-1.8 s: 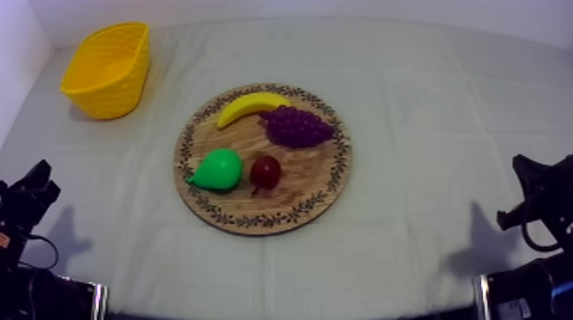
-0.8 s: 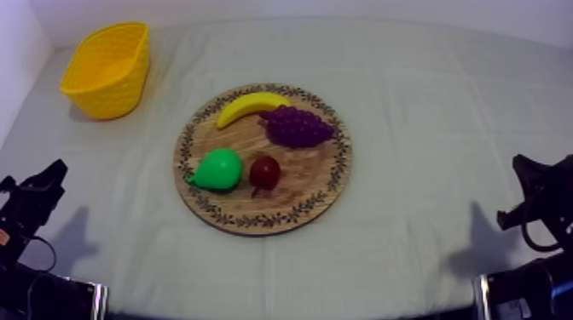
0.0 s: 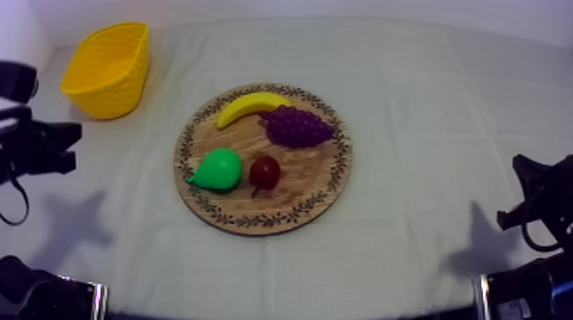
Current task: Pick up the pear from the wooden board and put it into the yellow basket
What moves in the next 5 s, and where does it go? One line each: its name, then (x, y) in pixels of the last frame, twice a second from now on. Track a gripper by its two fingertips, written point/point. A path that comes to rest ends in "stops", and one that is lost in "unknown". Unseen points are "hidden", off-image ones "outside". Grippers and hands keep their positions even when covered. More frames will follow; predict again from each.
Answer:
robot's left gripper: (81, 136)/(81, 136) (109, 87)/(109, 87) (170, 64)/(170, 64) (215, 58)/(215, 58) (199, 67)/(199, 67) (190, 67)/(190, 67) (195, 61)/(199, 72) (187, 61)/(200, 102) (190, 71)/(204, 126) (197, 110)/(209, 161) (204, 137)/(215, 187)

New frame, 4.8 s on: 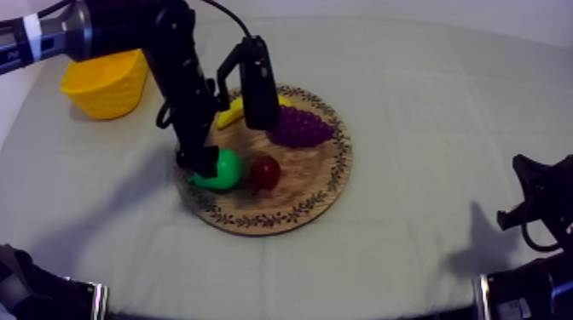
green pear: (218, 171) (218, 171) (218, 171) (218, 169) (221, 150) (221, 116) (218, 82) (221, 96) (203, 61) (129, 16) (81, 13)
robot's left gripper: (201, 129)/(212, 179) (209, 145)/(219, 193) (214, 154)/(225, 199) (213, 161)/(224, 192) (216, 146)/(227, 179) (211, 94)/(226, 131) (205, 84)/(231, 115) (203, 93)/(245, 109) (185, 63)/(224, 72) (114, 24)/(148, 24) (70, 22)/(101, 17)

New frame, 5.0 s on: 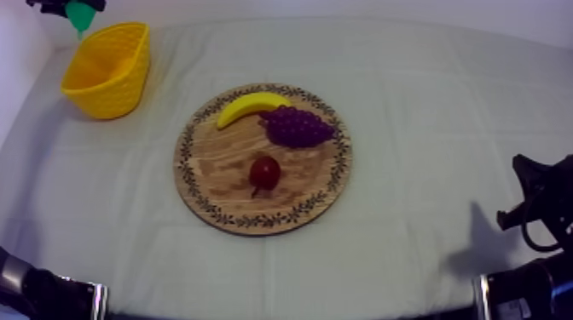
green pear: (81, 13) (85, 28) (90, 49) (97, 62) (103, 72) (109, 82) stops
robot's left gripper: (70, 22)/(101, 17) (74, 35)/(104, 31) (81, 60)/(109, 57) (92, 69)/(120, 66) (86, 71)/(126, 68) (82, 73)/(121, 69) (67, 61)/(105, 56) (53, 59)/(89, 53) (24, 67)/(56, 59) (15, 84)/(43, 79) (11, 99)/(29, 94)

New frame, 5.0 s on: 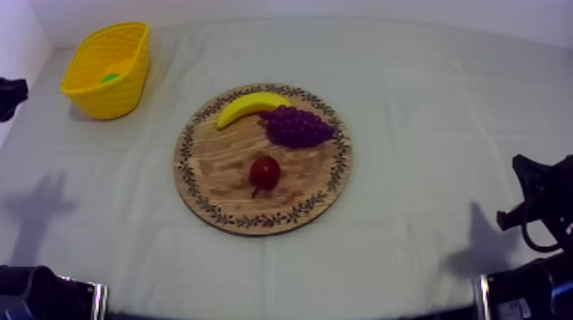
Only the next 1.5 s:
robot's left gripper: (11, 99)/(29, 94) (32, 146)/(37, 145) (46, 174)/(47, 174) (50, 172)/(50, 172)

